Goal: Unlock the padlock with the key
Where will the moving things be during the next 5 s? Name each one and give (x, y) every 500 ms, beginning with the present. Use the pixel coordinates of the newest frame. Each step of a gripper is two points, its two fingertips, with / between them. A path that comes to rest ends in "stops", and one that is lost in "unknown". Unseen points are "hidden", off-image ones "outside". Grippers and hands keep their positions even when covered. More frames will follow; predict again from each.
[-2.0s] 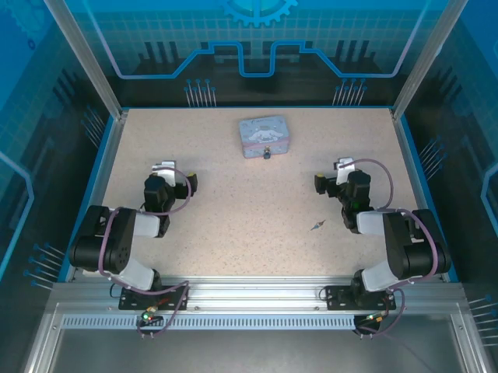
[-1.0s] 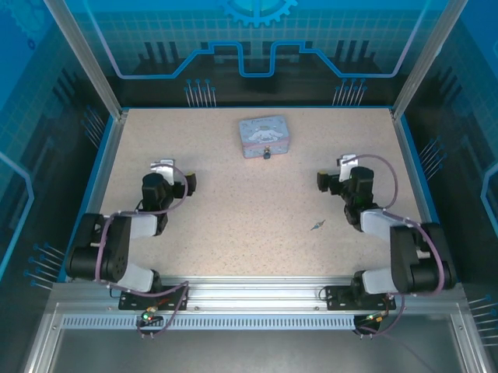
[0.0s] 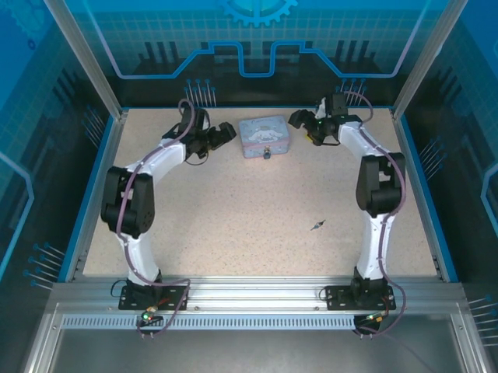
light blue tin box: (264, 137) (264, 137) (265, 143) (263, 163) (260, 189) stops
small blue padlock: (267, 154) (267, 154) (265, 160) (262, 182) (259, 210) stops
robot's left gripper: (212, 148)/(232, 135) (237, 140)/(254, 126) (241, 145)/(258, 132) (233, 178)/(253, 166) (234, 189)/(254, 178) (234, 192)/(254, 182) (220, 185)/(241, 174) (206, 192)/(226, 179) (209, 201)/(224, 183) (215, 190)/(229, 173) (216, 188)/(230, 172)
robot's right gripper: (289, 124)/(303, 136) (277, 123)/(289, 134) (275, 131)/(286, 140) (265, 153)/(279, 162) (267, 188)/(285, 199) (266, 179)/(286, 191) (277, 173)/(299, 186) (307, 205)/(325, 216) (317, 221)/(329, 228) (317, 221)/(328, 228) (317, 222)/(324, 227)

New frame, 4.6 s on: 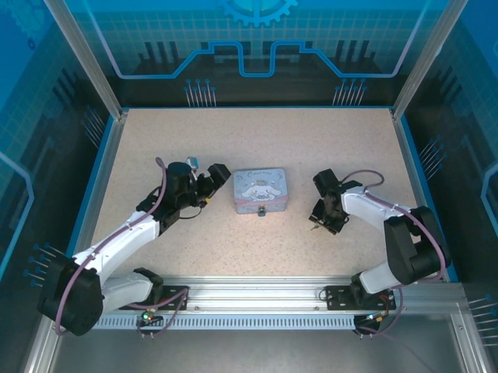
small silver keys: (317, 225) (319, 226) (320, 227) hidden (271, 185) (267, 182) (266, 181) (266, 180) (266, 179) (262, 177) (259, 176)
robot's left gripper: (215, 190)/(229, 173) (216, 189)/(230, 172) (217, 189)/(231, 172) (219, 182)/(236, 168) (235, 179)/(250, 168) (259, 175)/(266, 169) (267, 176)/(271, 173) (269, 174)/(271, 173) (270, 173)/(270, 173) (264, 168)/(265, 168) (256, 165)/(256, 165)
robot's right gripper: (316, 221)/(327, 228) (318, 223)/(324, 227) (319, 222)/(320, 222) (300, 204)/(300, 204) (275, 189)/(275, 189) (269, 184)/(269, 184) (268, 182)/(268, 182) (267, 183)/(268, 183) (268, 181)/(270, 182) (276, 175)/(282, 178) (262, 172)/(267, 175)

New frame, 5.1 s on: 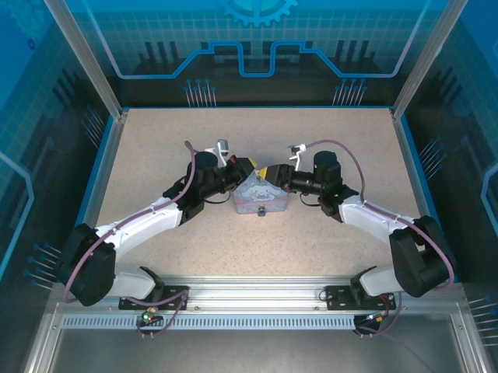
small silver keys: (258, 176) (255, 172) (257, 172) (260, 172) (262, 172) hidden (258, 173) (258, 173) (258, 173) (255, 171) (249, 167)
robot's left gripper: (255, 164)/(255, 164) (253, 164)/(254, 164) (252, 164)/(253, 164) (245, 172)/(255, 162) (242, 164)/(256, 152) (248, 176)/(260, 164) (253, 176)/(262, 167) (258, 172)/(261, 169) (261, 169)/(261, 169) (257, 168)/(257, 168) (246, 159)/(246, 159)
robot's right gripper: (261, 173)/(266, 176) (257, 172)/(260, 174) (254, 172)/(256, 173) (256, 175)/(257, 175) (267, 173)/(267, 173) (270, 173)/(270, 172) (264, 172)/(265, 172) (263, 174)/(263, 174) (262, 174)/(263, 173) (280, 164)/(297, 162) (266, 161)/(274, 169)

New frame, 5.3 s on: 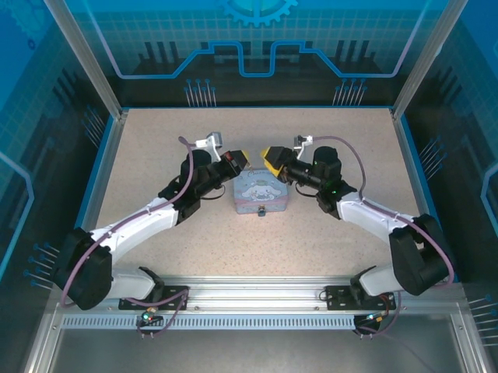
small silver keys: (249, 163) (247, 160) (246, 157) (245, 155) (245, 155) (246, 155) (247, 156) (245, 162) (243, 169) (241, 173) hidden
robot's left gripper: (246, 154)/(246, 154) (243, 147)/(243, 147) (241, 146)/(241, 146) (243, 147)/(243, 147) (243, 147)/(243, 147) (245, 148)/(245, 148) (245, 149)/(245, 149) (245, 149)/(245, 149) (220, 153)/(232, 141) (225, 201)/(245, 196) (239, 219)/(259, 216)
robot's right gripper: (262, 153)/(265, 162) (248, 152)/(249, 159) (247, 152)/(247, 156) (246, 153)/(246, 155) (246, 153)/(246, 154) (247, 154)/(248, 155) (248, 155)/(248, 157) (249, 158)/(249, 158) (264, 166)/(264, 167) (283, 184)/(284, 184) (284, 192)/(285, 192)

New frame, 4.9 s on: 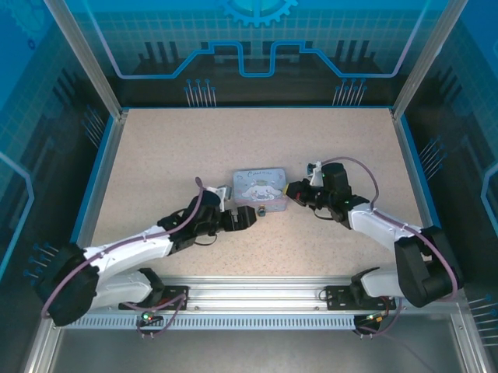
light blue tin box: (261, 190) (256, 187) (250, 180) stops
small blue padlock: (261, 211) hidden hidden hidden (253, 200) (253, 200) (252, 198) (252, 198) stops
robot's left gripper: (234, 218)/(255, 215) (245, 214)/(266, 211) (238, 199)/(258, 194) (239, 204)/(260, 204) (239, 211)/(262, 216) (245, 203)/(268, 210) (251, 200)/(273, 207) (253, 200)/(275, 205) (250, 198)/(268, 198) (253, 198)/(265, 197) (252, 200)/(263, 199)
robot's right gripper: (284, 190)/(285, 191) (282, 191)/(282, 192) (274, 183)/(275, 183) (276, 175)/(276, 175) (269, 169)/(270, 169) (266, 172)/(267, 172) stops

